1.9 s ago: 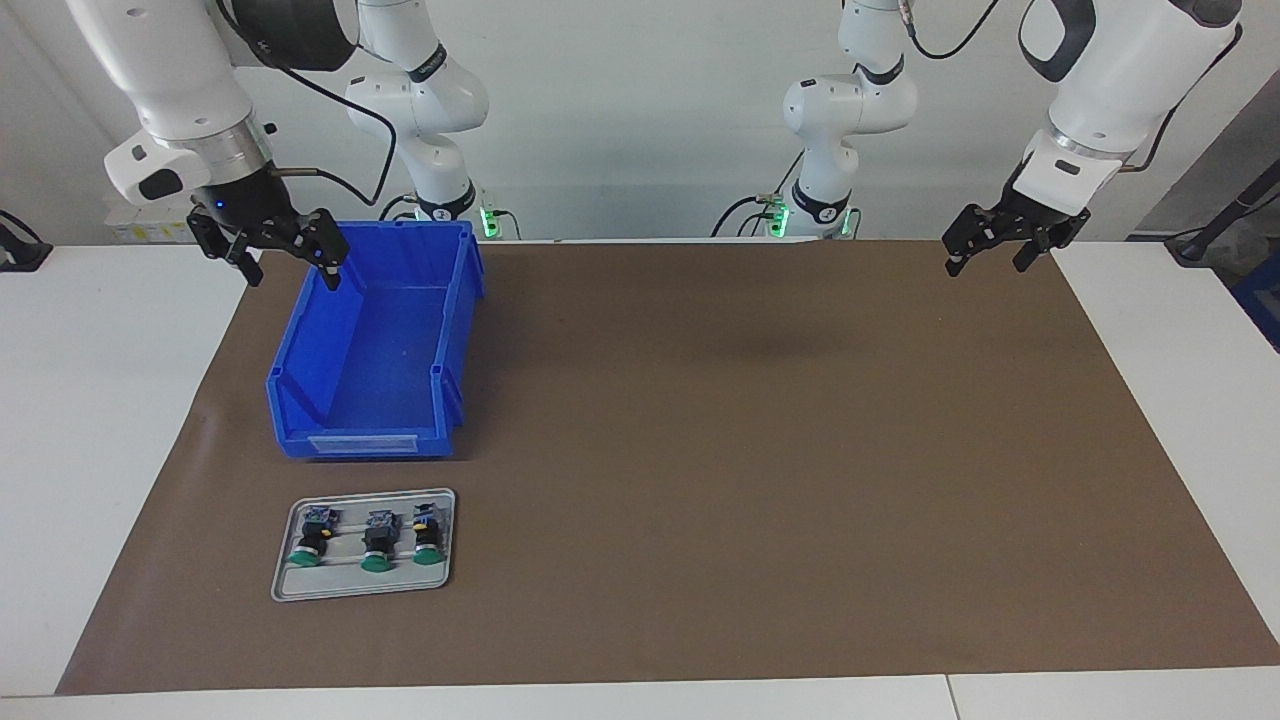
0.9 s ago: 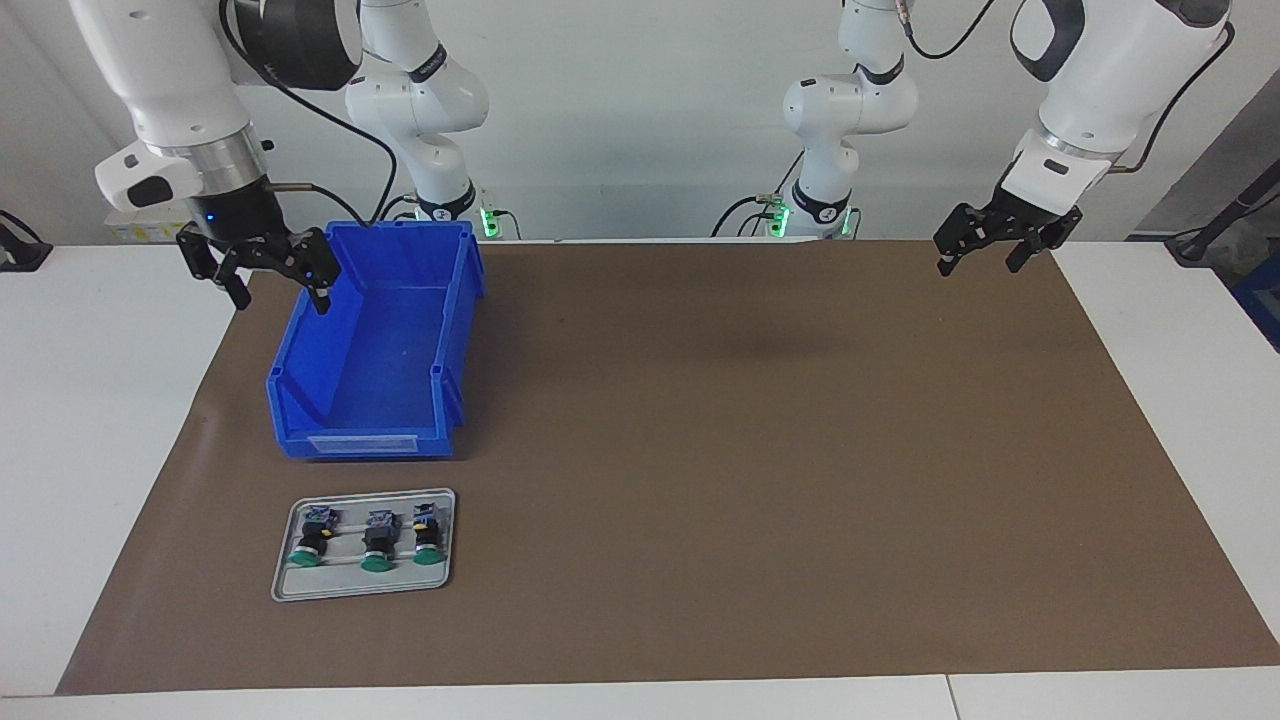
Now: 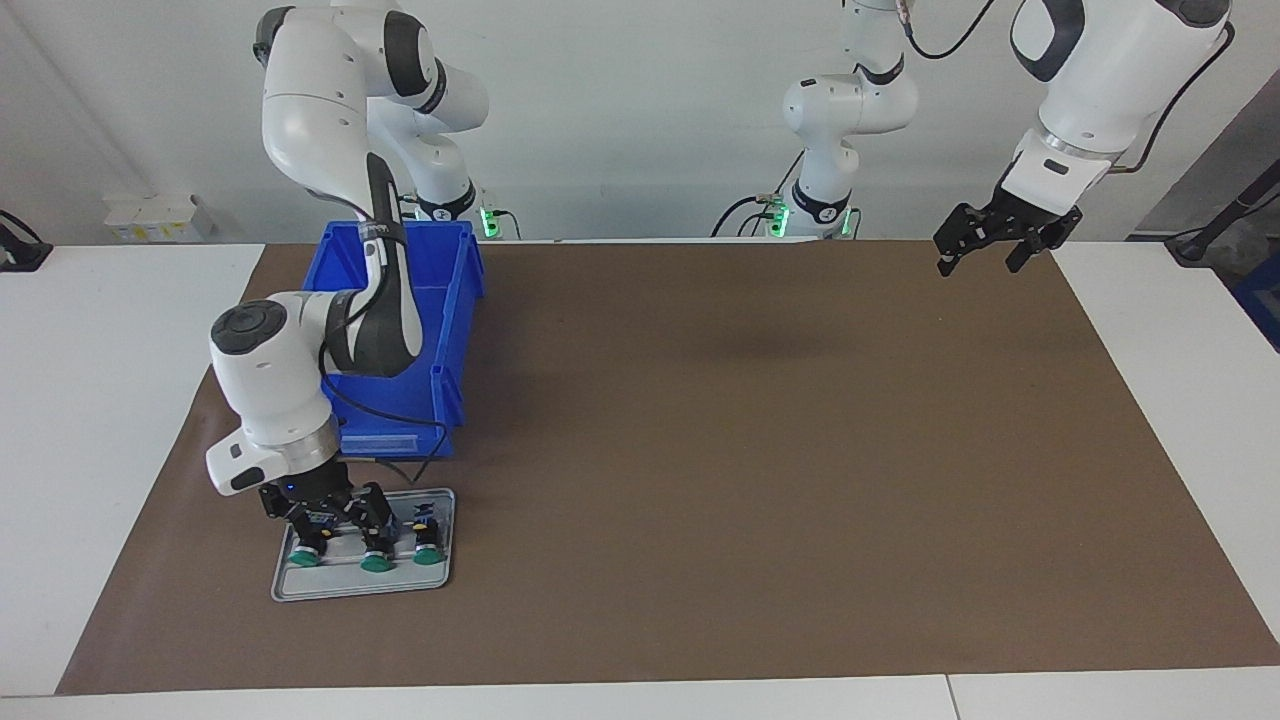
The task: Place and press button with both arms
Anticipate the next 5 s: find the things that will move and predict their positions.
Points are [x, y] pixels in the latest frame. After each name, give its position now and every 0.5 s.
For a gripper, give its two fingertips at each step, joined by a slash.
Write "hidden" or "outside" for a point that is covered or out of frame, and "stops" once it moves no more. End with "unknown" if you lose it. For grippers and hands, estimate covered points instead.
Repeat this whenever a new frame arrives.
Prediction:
green-capped push button: [378, 540] [378, 540] [373, 540] [367, 540] [380, 534] [425, 518] [471, 502] [517, 485] [566, 467] [674, 424] [697, 409]
robot's right gripper: [307, 533]/[369, 540] [333, 538]/[390, 542] [347, 543]/[393, 544] [359, 551]/[384, 553] [390, 520]/[409, 535] [483, 489]/[492, 510] [483, 489]/[492, 510] [510, 482]/[516, 503] [559, 458]/[568, 479] [679, 419]/[681, 437] [695, 405]/[697, 422]

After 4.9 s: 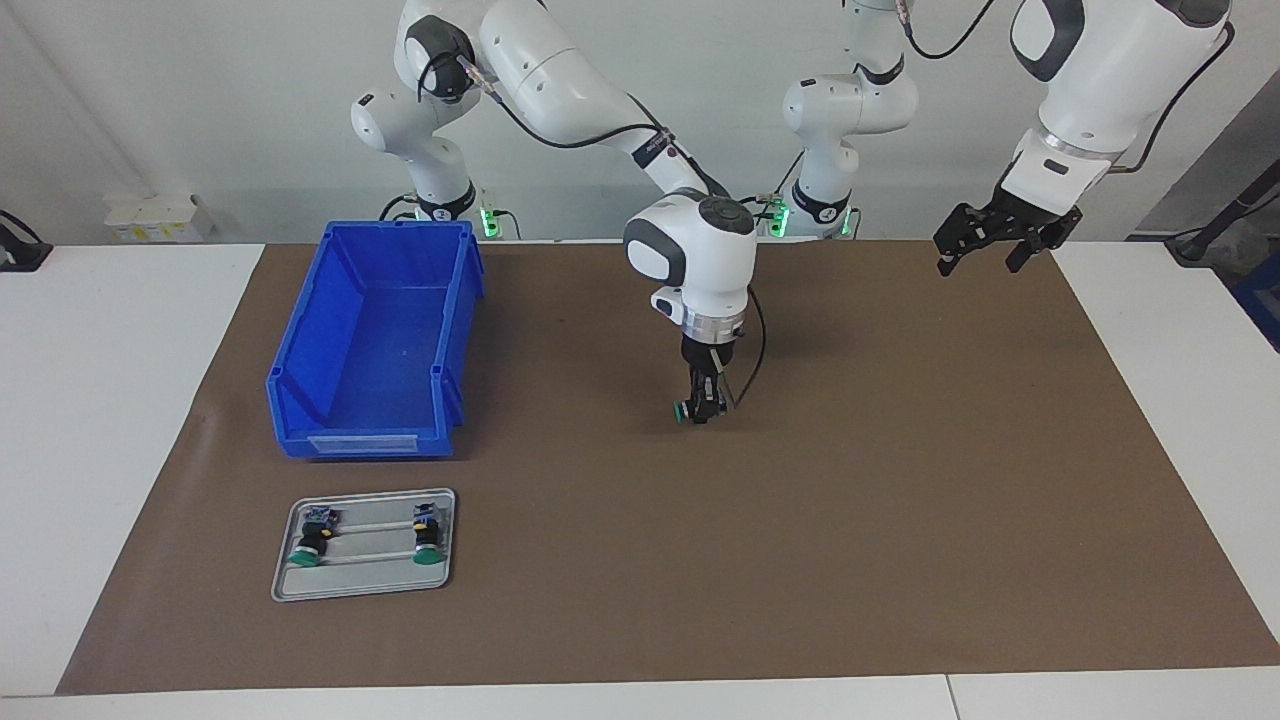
robot's left gripper: [948, 269]/[1012, 264] [948, 269]/[1012, 264] [948, 269]/[1012, 264] [948, 269]/[1012, 264] [918, 278]/[986, 278] [835, 284]/[906, 294] [706, 349]/[769, 372] [677, 383]/[724, 419] [661, 374]/[689, 415] [652, 370]/[670, 412] [652, 380]/[667, 422]
robot's right gripper: [698, 405]/[700, 422] [684, 393]/[688, 426] [606, 384]/[619, 427] [450, 396]/[482, 436] [290, 370]/[347, 394] [222, 298]/[290, 316] [241, 301]/[310, 316] stops

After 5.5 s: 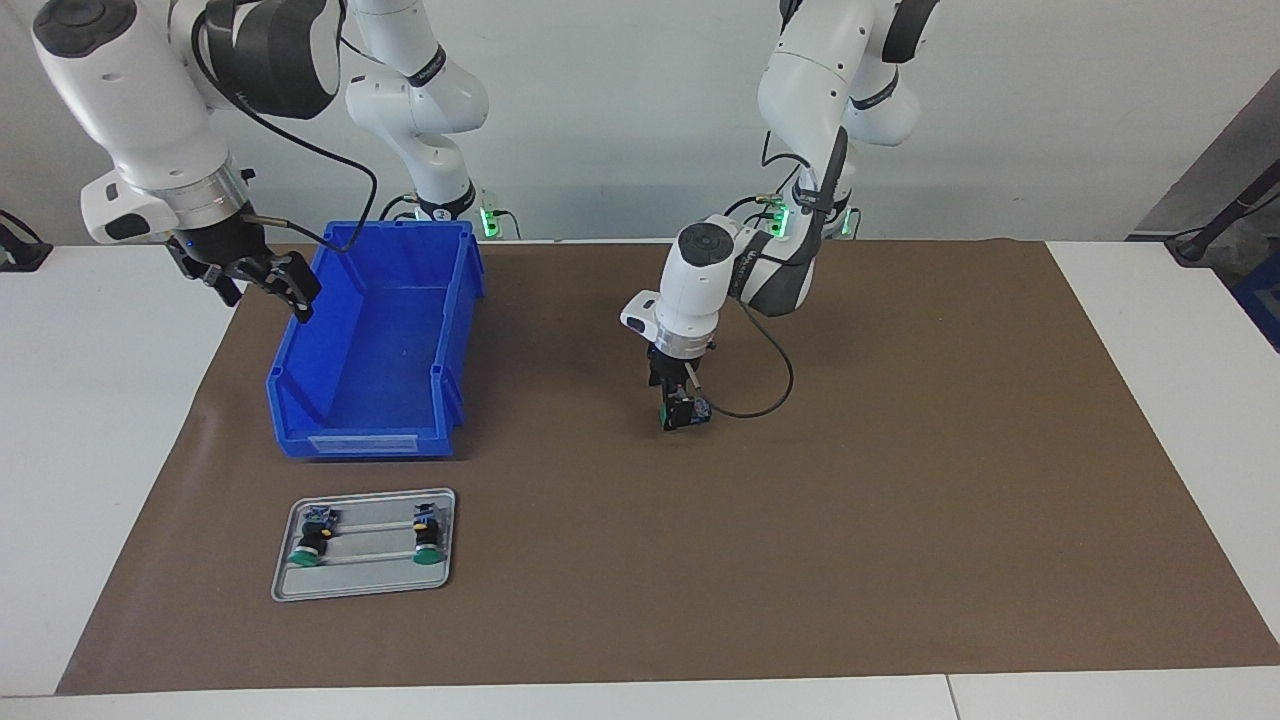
robot's left gripper: [653, 386]/[668, 427] [654, 388]/[669, 429] [654, 392]/[667, 428] [661, 411]/[664, 423] [661, 417]/[663, 423] stops

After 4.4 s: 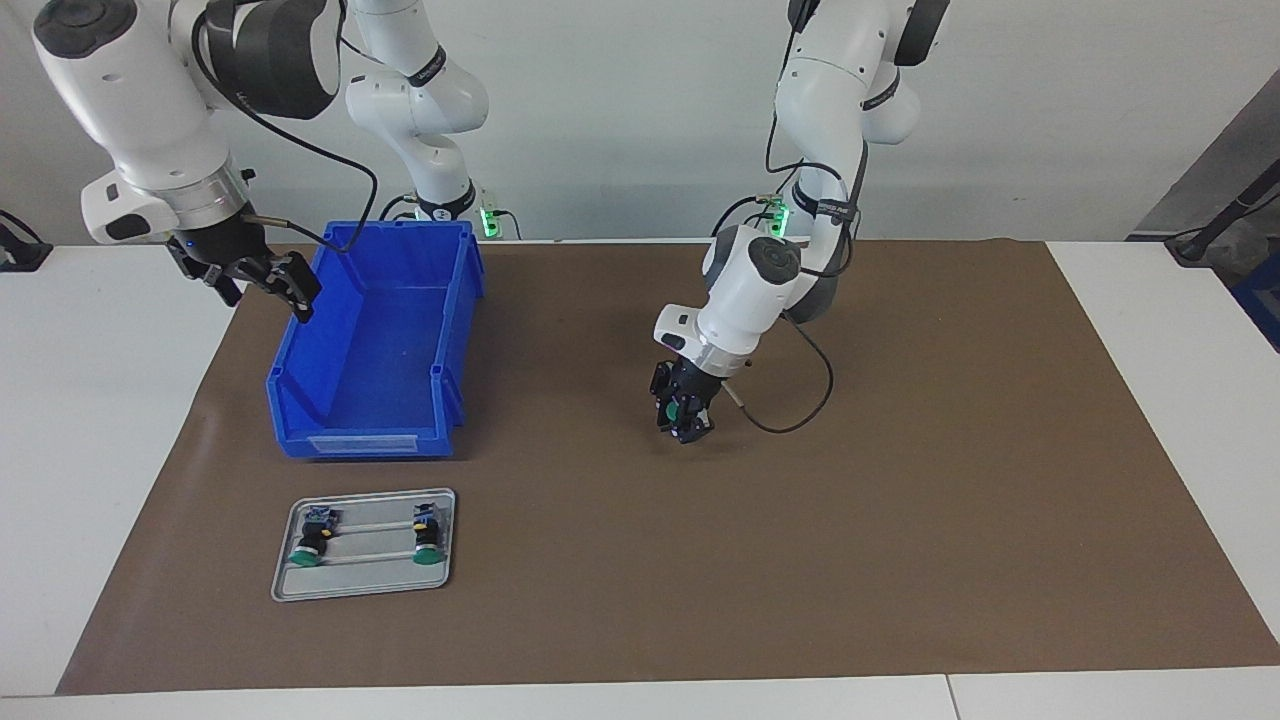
robot's left gripper: [660, 427]/[663, 434] [664, 423]/[668, 429] [658, 414]/[662, 422] [658, 411]/[662, 419] [658, 403]/[667, 420] [655, 397]/[670, 425] [654, 392]/[672, 425] [648, 388]/[672, 423] [654, 376]/[686, 411] [673, 378]/[708, 408] [699, 357]/[732, 385]

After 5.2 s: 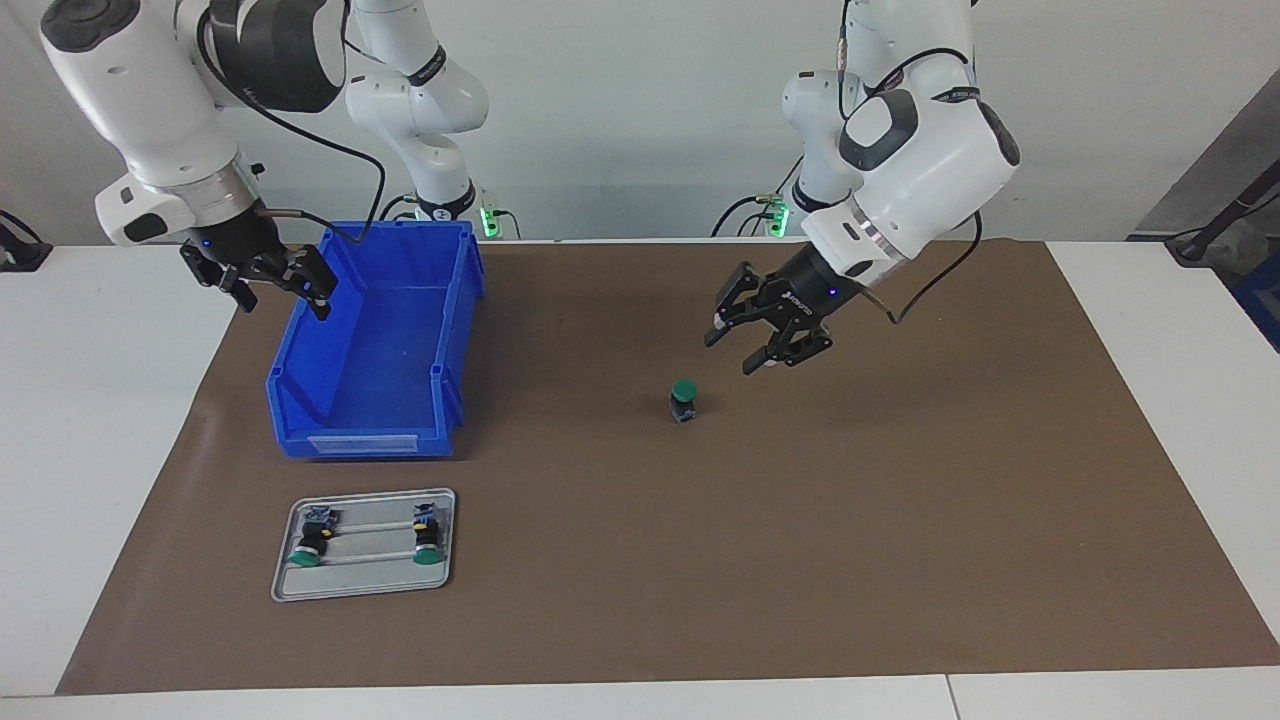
robot's left gripper: [710, 343]/[745, 369] [702, 345]/[748, 358] [681, 333]/[742, 346] [687, 342]/[736, 348] [693, 355]/[702, 355] [679, 368]/[683, 368] [677, 376]/[678, 376] [677, 388]/[678, 388] [681, 392]/[682, 392] [680, 393]/[681, 393] [700, 393]/[705, 393]

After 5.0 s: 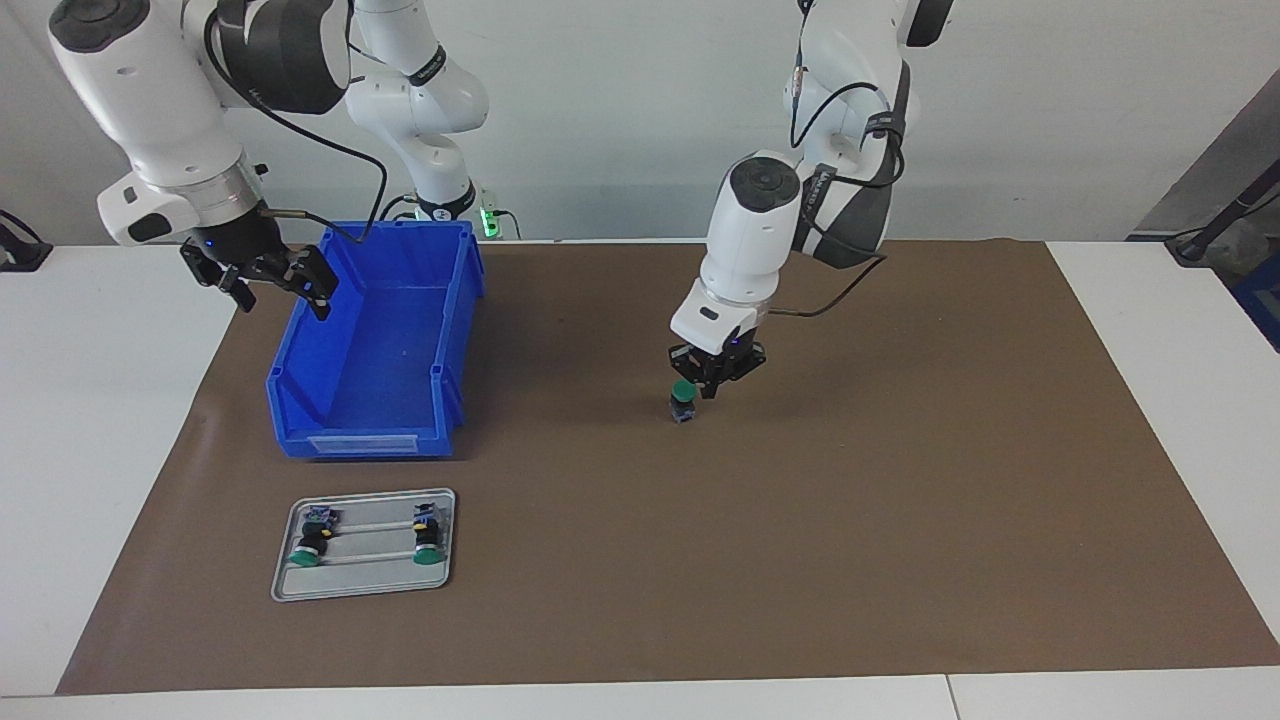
green-capped push button: [682, 402] [682, 402] [682, 402] [682, 402] [682, 402] [682, 402] [682, 402] [679, 403] [622, 389] [508, 379] [382, 375]
robot's left gripper: [703, 394]/[707, 393] [822, 381]/[838, 381] [910, 313]/[965, 316] [918, 280]/[987, 283] [924, 297]/[991, 298] [924, 295]/[990, 296] [922, 295]/[989, 296] [929, 295]/[996, 295] stops
robot's right gripper: [252, 306]/[322, 314] [302, 313]/[372, 321] [517, 358]/[584, 359] [618, 389]/[678, 381] [650, 408]/[705, 394] [652, 419]/[703, 405] [664, 418]/[696, 409] [674, 415]/[691, 410] [632, 402]/[653, 398] [431, 373]/[457, 373] [340, 384]/[363, 384]

